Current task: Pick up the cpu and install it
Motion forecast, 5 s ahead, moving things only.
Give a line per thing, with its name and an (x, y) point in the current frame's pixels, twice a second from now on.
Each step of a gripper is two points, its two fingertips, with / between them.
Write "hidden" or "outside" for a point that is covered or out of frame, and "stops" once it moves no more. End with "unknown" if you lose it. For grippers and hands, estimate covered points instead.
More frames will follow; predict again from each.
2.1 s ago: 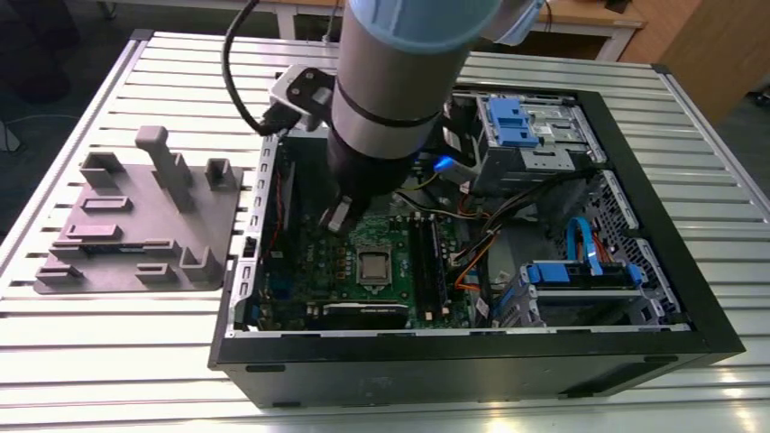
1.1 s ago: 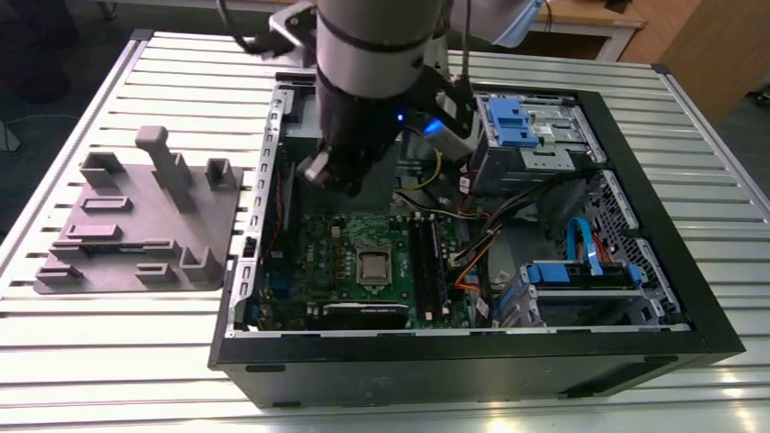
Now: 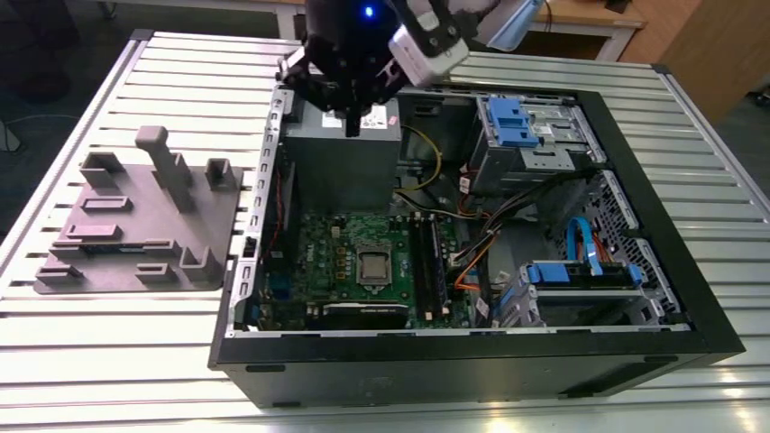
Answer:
gripper: (353, 132)/(352, 132) (355, 113)/(355, 113) (357, 101)/(357, 101) (358, 97)/(358, 97) (358, 97)/(358, 97) (358, 97)/(358, 97) (358, 99)/(358, 99) (358, 101)/(358, 100) (358, 102)/(357, 102) (357, 105)/(357, 105) (357, 112)/(357, 112)

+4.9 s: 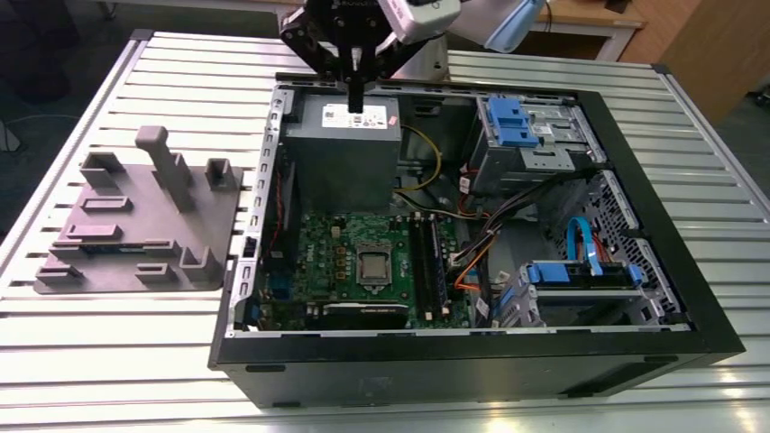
gripper: (357, 111)/(357, 111) (361, 118)/(360, 118) (381, 122)/(380, 122) (383, 126)/(382, 126) (382, 130)/(382, 130) (383, 139)/(382, 139) (385, 144)/(384, 144) (384, 146)/(384, 146) (384, 149)/(383, 149) (383, 154)/(383, 154) (383, 163)/(383, 163)

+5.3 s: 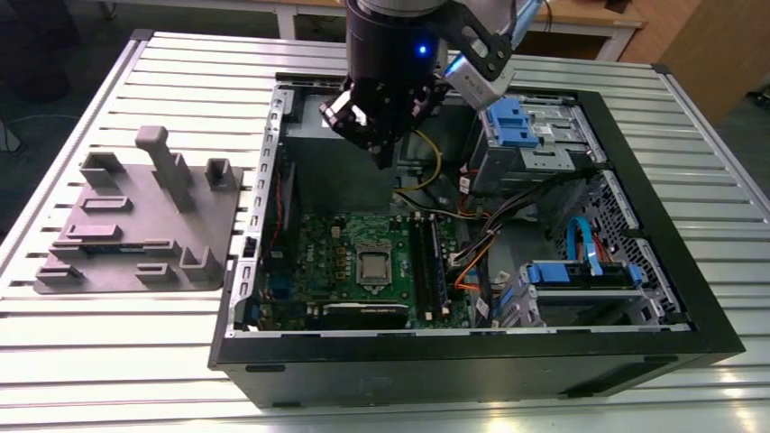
gripper: (383, 165)/(383, 166) (383, 168)/(382, 169) (382, 171)/(382, 171) (382, 175)/(382, 175) (388, 177)/(388, 177) (405, 179)/(405, 179) (408, 181)/(407, 181) (407, 184)/(407, 184) (408, 187)/(407, 187) (417, 192)/(416, 192) (422, 196)/(422, 196)

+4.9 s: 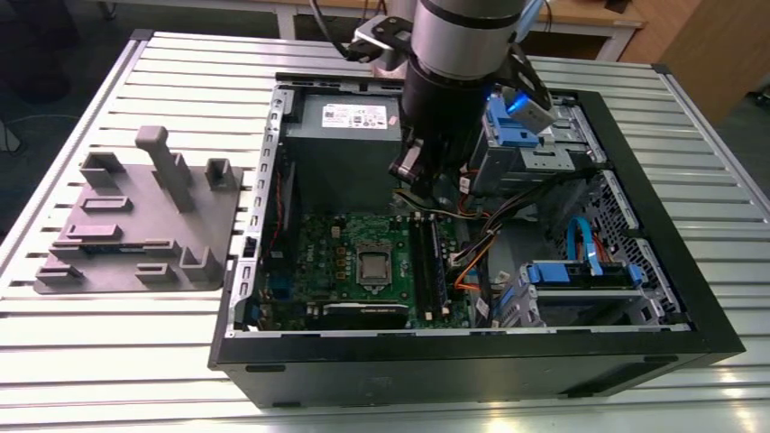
gripper: (423, 196)/(422, 196) (422, 199)/(421, 199) (421, 202)/(420, 202) (420, 202)/(420, 203) (419, 200)/(418, 200) (417, 199)/(417, 199) (416, 200)/(416, 200) (412, 200)/(412, 201) (410, 203)/(410, 203) stops

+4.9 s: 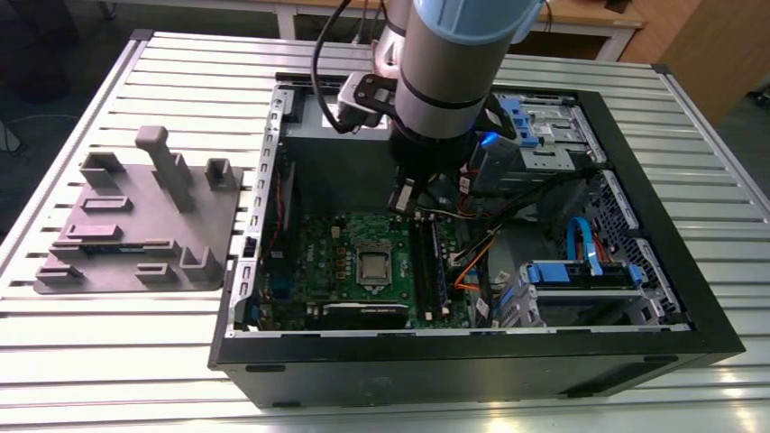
gripper: (408, 206)/(408, 207) (408, 208)/(408, 209) (408, 212)/(408, 212) (408, 216)/(408, 216) (408, 219)/(408, 219) (409, 222)/(408, 223) (409, 225)/(409, 226) stops

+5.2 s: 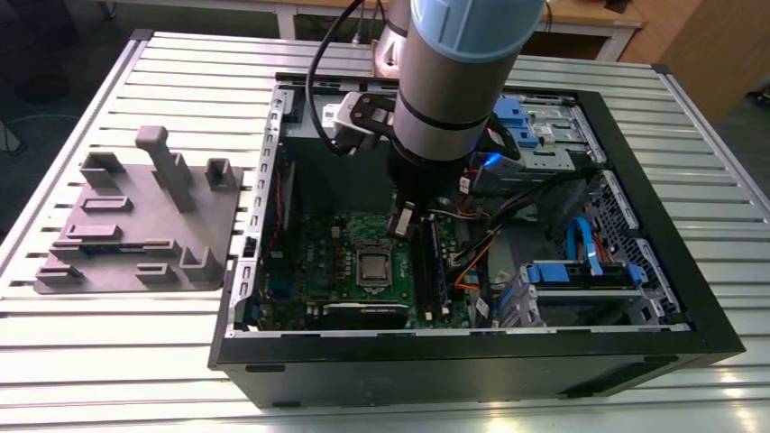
gripper: (408, 229)/(408, 230) (407, 230)/(407, 230) (406, 231)/(406, 231) (406, 234)/(406, 235) (406, 236)/(406, 236) (405, 238)/(405, 239) (404, 240)/(404, 240) (404, 244)/(404, 245) (404, 250)/(404, 250) stops

